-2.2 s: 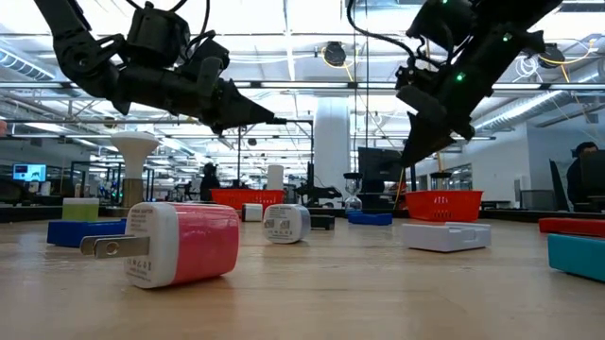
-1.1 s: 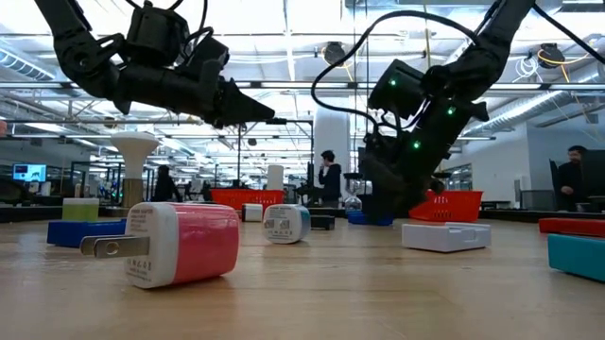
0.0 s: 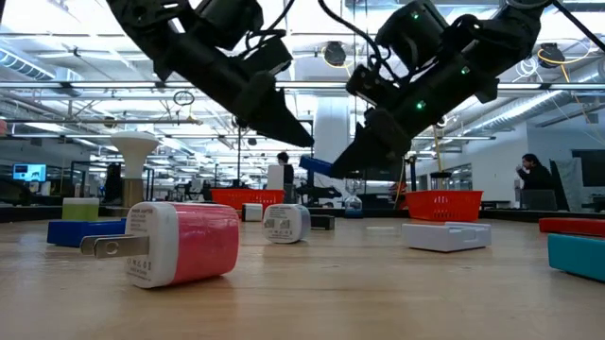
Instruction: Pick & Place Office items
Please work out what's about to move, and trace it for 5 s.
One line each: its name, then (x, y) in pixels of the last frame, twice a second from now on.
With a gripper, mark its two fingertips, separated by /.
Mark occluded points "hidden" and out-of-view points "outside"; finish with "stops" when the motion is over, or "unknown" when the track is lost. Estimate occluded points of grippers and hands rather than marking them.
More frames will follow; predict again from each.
small blue box: (321, 167) (293, 142) (265, 117) (243, 97) hidden hidden hidden hidden hidden hidden hidden
robot's left gripper: (308, 144)/(313, 144) (308, 146)/(308, 148) (302, 136)/(302, 136) (208, 81)/(196, 67) outside outside outside outside outside outside (83, 86)/(69, 77)
robot's right gripper: (327, 170)/(329, 168) (317, 153)/(319, 153) (314, 147)/(317, 147) (331, 157)/(334, 152) stops

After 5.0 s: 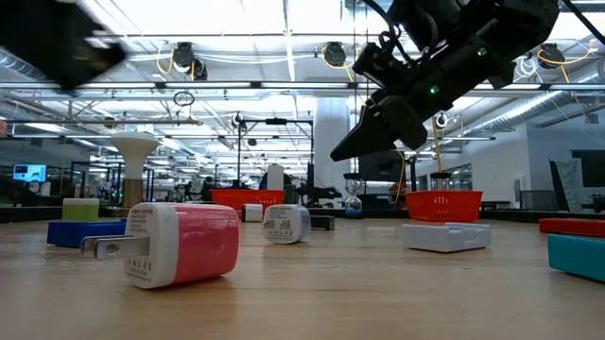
black charger: hidden hidden hidden hidden hidden hidden hidden hidden hidden (580, 204) (355, 179)
robot's left gripper: (83, 86)/(69, 77) (268, 69)/(267, 64) (270, 96)/(271, 93) stops
robot's right gripper: (332, 156)/(332, 155) (336, 158)/(336, 158) (421, 157)/(422, 157) (473, 131)/(479, 132) (583, 147)/outside outside outside outside outside (527, 194)/(548, 201) (340, 162)/(348, 166)

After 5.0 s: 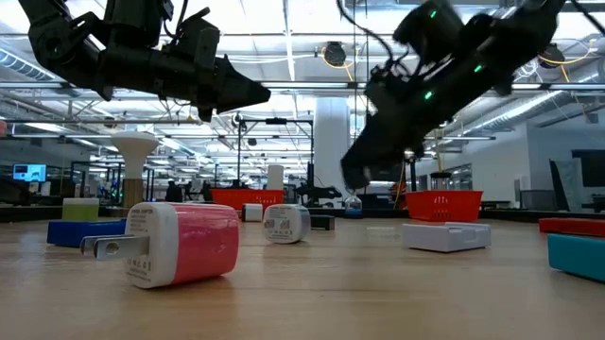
black charger: (355, 179) (323, 198) (300, 207) stops
robot's left gripper: (270, 96)/(271, 93) (270, 96)/(271, 93) (270, 96)/(271, 93) (270, 96)/(271, 93) (270, 96)/(272, 93) (281, 112)/(283, 108) (290, 115)/(293, 113) (290, 118)/(293, 115) (288, 141)/(297, 135) (297, 180)/(321, 173) (293, 194)/(319, 191)
robot's right gripper: (340, 162)/(348, 166) (313, 187)/(320, 186) (291, 201)/(299, 199) (289, 190)/(301, 190) (316, 147)/(321, 148) (378, 150)/(379, 150) (396, 132)/(396, 132) (400, 119)/(400, 119) (401, 124)/(401, 124) stops

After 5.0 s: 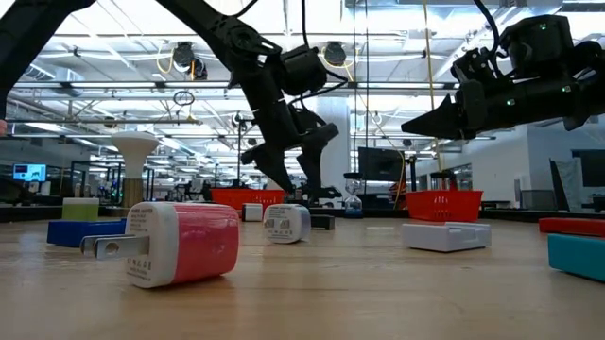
black charger: (296, 209) (293, 203) (286, 194) (248, 163) hidden hidden hidden hidden hidden hidden hidden
robot's left gripper: (293, 194)/(319, 191) (293, 206)/(312, 205) (282, 181)/(293, 180) (244, 166)/(257, 166) (243, 194)/(255, 194) (246, 199)/(258, 199) (248, 205)/(261, 204) (245, 182)/(264, 182) (298, 137)/(302, 135) (310, 116)/(310, 116) (311, 114)/(312, 112)

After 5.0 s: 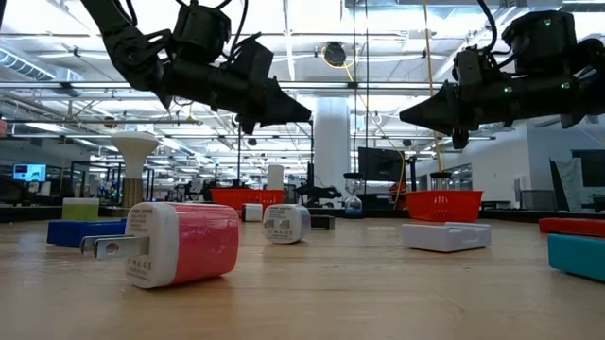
small black box: (320, 222) (320, 222) (320, 222) (320, 222) (320, 222) (320, 222) (320, 222) (320, 222) (319, 222) (316, 222) (308, 207)
robot's left gripper: (311, 114)/(312, 112) (314, 108)/(314, 108) (315, 107)/(315, 106) (317, 104)/(317, 102) (318, 101)/(318, 99) (309, 131)/(310, 130) (281, 136)/(282, 135) (267, 111)/(267, 110) (265, 117)/(265, 116) (264, 120)/(264, 119) (264, 156)/(265, 153)
robot's right gripper: (399, 116)/(399, 116) (388, 137)/(388, 137) (420, 155)/(420, 155) (442, 147)/(442, 147) (430, 157)/(433, 160) (399, 175)/(400, 175) (346, 154)/(346, 154) (338, 155)/(341, 160) (314, 195)/(324, 195) (312, 218)/(319, 218) (309, 194)/(314, 197)

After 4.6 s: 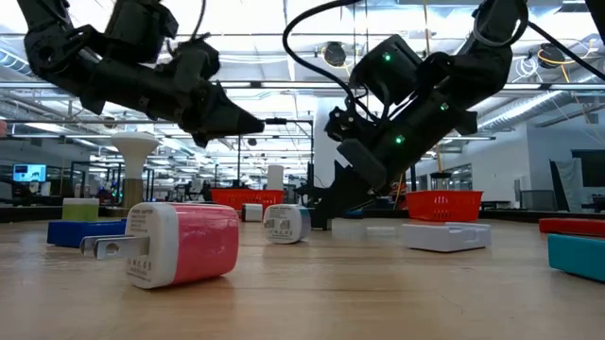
small black box: (316, 222) (307, 203) (298, 185) (286, 167) (239, 145) (119, 106) hidden hidden hidden hidden hidden
robot's left gripper: (265, 129)/(265, 128) (264, 155)/(265, 151) (283, 174)/(281, 173) (287, 176)/(284, 176) (255, 150)/(251, 147) (35, 98)/outside outside outside outside (189, 60)/(187, 57) (277, 68)/(277, 67)
robot's right gripper: (314, 219)/(319, 219) (306, 183)/(310, 185) (300, 169)/(303, 172) (298, 164)/(300, 167) (333, 136)/(338, 136) (359, 143)/(359, 143) (356, 139)/(356, 139) (355, 138)/(355, 138) (352, 132)/(352, 132) (342, 115)/(342, 115) (338, 106)/(338, 106)

